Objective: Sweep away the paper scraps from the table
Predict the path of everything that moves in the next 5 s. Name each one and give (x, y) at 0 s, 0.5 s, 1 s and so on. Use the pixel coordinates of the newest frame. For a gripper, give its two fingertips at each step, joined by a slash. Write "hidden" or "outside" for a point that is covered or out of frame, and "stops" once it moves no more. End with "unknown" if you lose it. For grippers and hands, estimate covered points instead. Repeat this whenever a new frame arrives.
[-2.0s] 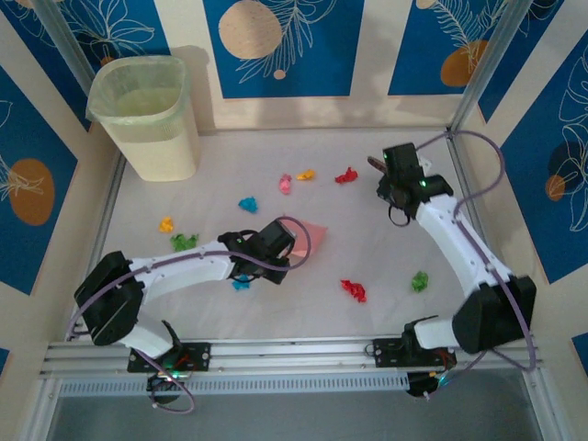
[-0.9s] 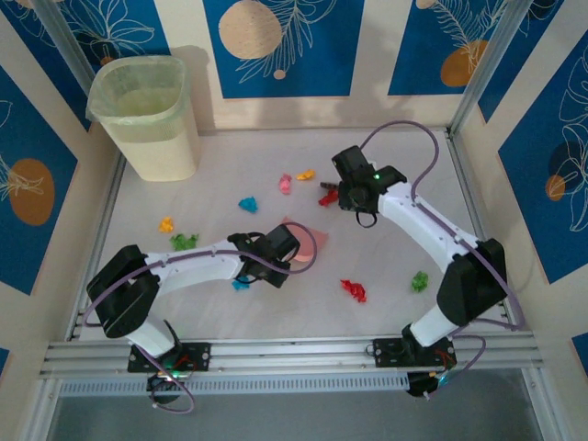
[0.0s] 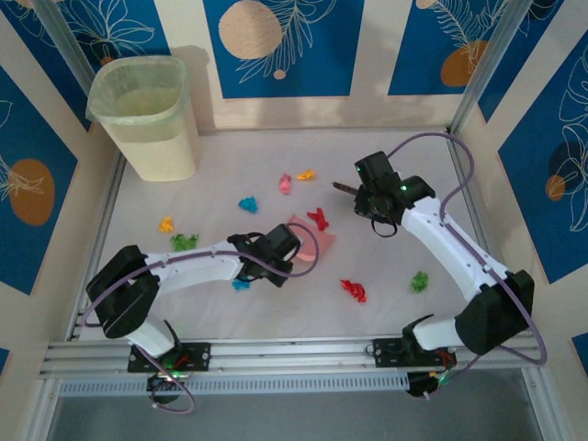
pink dustpan: (307, 241) (301, 237) (296, 235) (294, 234) (295, 230) (290, 216) (266, 181) (206, 111) (170, 80) (157, 62) (151, 47)
brown hand brush: (354, 194) (345, 205) (334, 220) (331, 235) (349, 228) (373, 215) (377, 225) (359, 232) (349, 233) stops
red paper scrap: (318, 219) (318, 216) (312, 223) (302, 238) (300, 240) (294, 227) (270, 191) (208, 122) (165, 90) hidden hidden
robot's left gripper: (280, 266)/(285, 270) (275, 262)/(280, 266) (274, 263)/(279, 267) (274, 262)/(279, 266) (273, 262)/(278, 266) (270, 252)/(276, 256) (252, 221)/(259, 224) (205, 154)/(212, 154) (169, 121)/(175, 117) (163, 95)/(166, 89) (160, 69)/(159, 62)
robot's right gripper: (365, 205)/(374, 208) (356, 216)/(366, 216) (353, 235)/(363, 235) (351, 259)/(361, 258) (368, 251)/(378, 251) (402, 251)/(412, 254) (393, 259)/(402, 262) (373, 258)/(382, 260) (366, 257)/(376, 259) stops

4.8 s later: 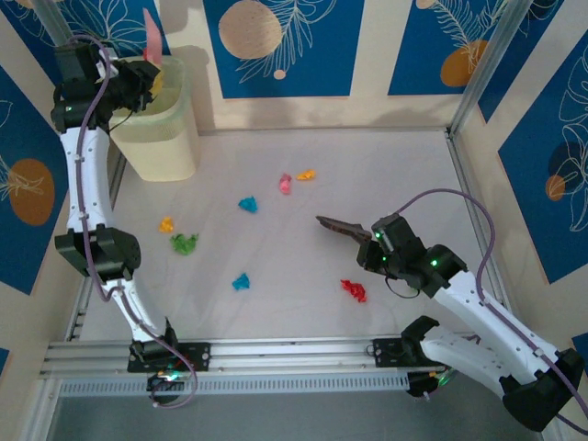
pink dustpan: (153, 48) (148, 45) (143, 43) (199, 77) (249, 148) (271, 259) (264, 261) (260, 261) (262, 258) (270, 256) (278, 255)
brown hand brush: (347, 230) (348, 230) (350, 228) (368, 210) (369, 186) (340, 159) (325, 167) (328, 186) (331, 199) (327, 198) (318, 199)
yellow paper scrap: (306, 175) (306, 175) (306, 175) (306, 175) (306, 175) (306, 175) (306, 175) (308, 189) (303, 206) (297, 215) (296, 215)
robot's left gripper: (161, 79)/(162, 72) (161, 70)/(159, 63) (158, 69)/(155, 62) (168, 83)/(167, 76) (261, 205)/(265, 203) (252, 287)/(258, 289) (243, 293)/(249, 295) (237, 292)/(243, 294) (240, 286)/(246, 288) (248, 282)/(254, 285) (255, 280)/(261, 283)
robot's right gripper: (364, 254)/(373, 256) (364, 253)/(374, 256) (366, 252)/(375, 255) (379, 241)/(388, 245) (390, 211)/(398, 217) (354, 176)/(363, 180) (336, 173)/(345, 174) (342, 201)/(352, 201) (345, 228)/(355, 228) (351, 207)/(360, 209) (334, 218)/(344, 217)

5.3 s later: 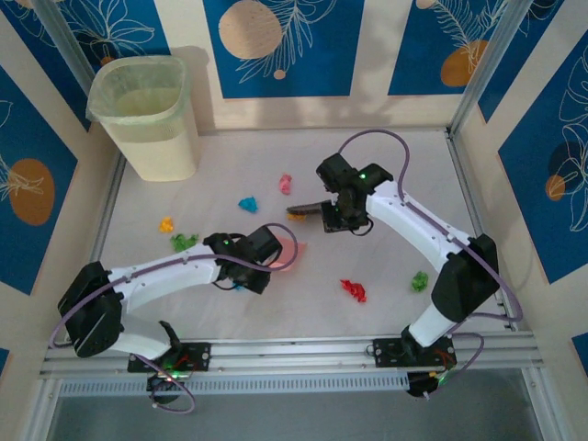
pink dustpan: (278, 255) (277, 251) (274, 245) (277, 235) (281, 225) (255, 180) (221, 130) (184, 93) (161, 71) (156, 69) (148, 64)
brown hand brush: (311, 210) (305, 227) (308, 235) (337, 222) (366, 209) (350, 215) (326, 224) (320, 228) stops
yellow paper scrap: (296, 216) (291, 236) (287, 244) (292, 232) (298, 221) (271, 175) (243, 130) hidden hidden hidden hidden
robot's left gripper: (255, 278)/(261, 281) (256, 279)/(262, 282) (256, 278)/(262, 281) (260, 276)/(265, 279) (262, 264)/(268, 267) (255, 224)/(262, 227) (214, 165)/(221, 165) (180, 120)/(186, 116) (166, 97)/(168, 91) (163, 99)/(163, 93) (160, 94)/(159, 87)
robot's right gripper: (332, 228)/(341, 227) (328, 248)/(337, 246) (329, 257)/(339, 255) (349, 245)/(358, 246) (381, 237)/(389, 241) (369, 241)/(377, 245) (344, 255)/(353, 257) (339, 260)/(348, 261) stops

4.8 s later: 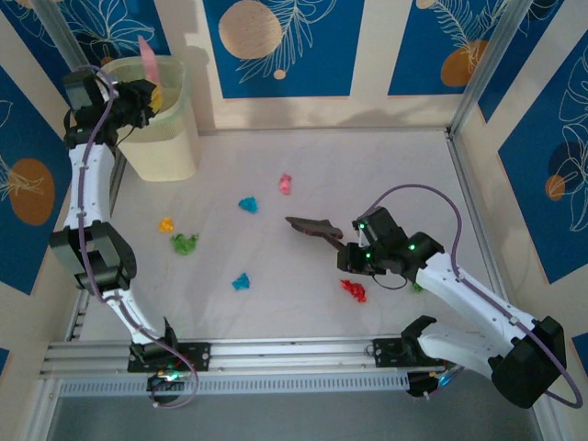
pink dustpan: (150, 67) (145, 61) (188, 73) (235, 86) (289, 175) (302, 238) (299, 270) (304, 287) (307, 296) (309, 299) (311, 293)
brown hand brush: (317, 230) (320, 228) (341, 219) (363, 209) (403, 200) (444, 212) (455, 227) (448, 241) (425, 254) (388, 240) (384, 236)
robot's left gripper: (160, 95)/(160, 88) (158, 88)/(156, 82) (158, 86)/(157, 80) (226, 124)/(229, 120) (271, 211)/(276, 212) (272, 265)/(277, 268) (263, 292)/(268, 297) (264, 306)/(269, 311) (267, 313)/(271, 318) (269, 315)/(273, 320) (273, 311)/(277, 317)
robot's right gripper: (340, 262)/(349, 263) (342, 261)/(351, 262) (350, 258)/(358, 260) (371, 244)/(379, 247) (402, 233)/(411, 239) (443, 234)/(451, 242) (447, 249)/(453, 258) (431, 255)/(437, 263) (392, 264)/(399, 272) (348, 255)/(356, 262) (369, 254)/(377, 262)

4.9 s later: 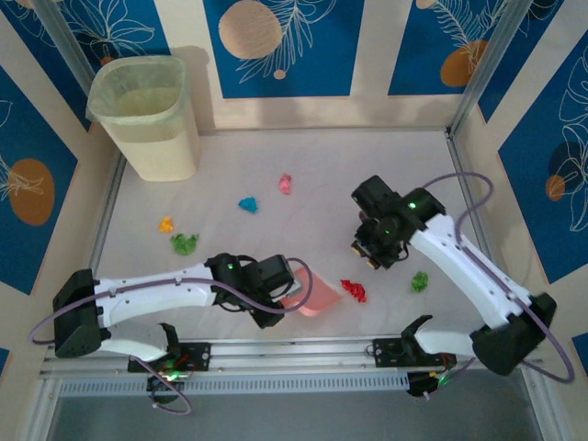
pink dustpan: (311, 293) (313, 292) (316, 289) (315, 287) (309, 286) (304, 280) (299, 274) (295, 271) stops
brown hand brush: (380, 231) (405, 274) (405, 283) (400, 275) (395, 296) (387, 294) (380, 291) (371, 291) (360, 296) (354, 303) (359, 306)
green paper scrap: (420, 281) (414, 296) (405, 302) (401, 300) hidden hidden hidden (366, 301) hidden hidden hidden
robot's left gripper: (272, 311)/(276, 317) (274, 314)/(279, 319) (279, 311)/(283, 316) (277, 308)/(282, 314) (274, 309)/(279, 314) (269, 306)/(274, 311) (265, 300)/(270, 304) stops
robot's right gripper: (361, 252)/(369, 259) (381, 289)/(390, 297) (378, 285)/(386, 293) (379, 287)/(387, 296) (371, 303)/(378, 313) (332, 287)/(338, 296) (326, 253)/(335, 261) (355, 302)/(365, 310) (357, 314)/(368, 321) (361, 336)/(373, 341) (372, 337)/(384, 342)

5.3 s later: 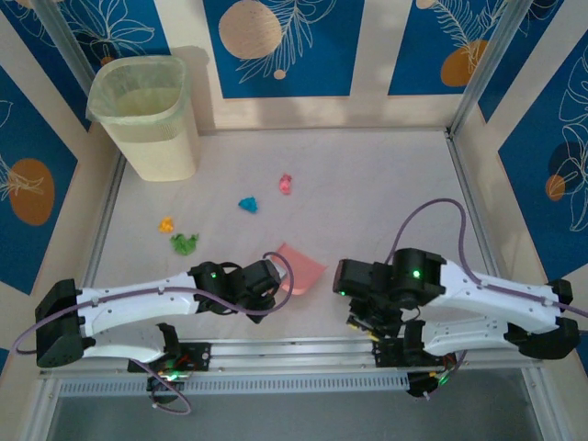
pink dustpan: (293, 271) (296, 270) (299, 269) (311, 276) (322, 277) (325, 274) (325, 273) (328, 270) (323, 268) (316, 260) (311, 257)
brown hand brush: (365, 299) (355, 260) (345, 221) (368, 205) (371, 214) (357, 240) (340, 269) (346, 252) (369, 234) (345, 205) (323, 226)
green paper scrap: hidden hidden (351, 225) (351, 225) (351, 225) (344, 244) hidden (338, 275) (334, 273) (327, 266) (323, 262)
robot's left gripper: (262, 299)/(268, 303) (259, 294)/(264, 298) (262, 293)/(267, 298) (279, 299)/(284, 304) (290, 301)/(294, 306) (292, 299)/(297, 304) (293, 296)/(297, 301) (293, 296)/(298, 301) (290, 294)/(294, 299) (284, 289)/(289, 293) (283, 287)/(287, 291)
robot's right gripper: (357, 325)/(368, 331) (347, 283)/(357, 288) (338, 251)/(348, 254) (379, 228)/(389, 232) (375, 239)/(385, 241) (366, 269)/(377, 269) (362, 297)/(373, 295) (366, 287)/(377, 289) (379, 266)/(390, 270) (352, 227)/(361, 229) (336, 255)/(345, 254)

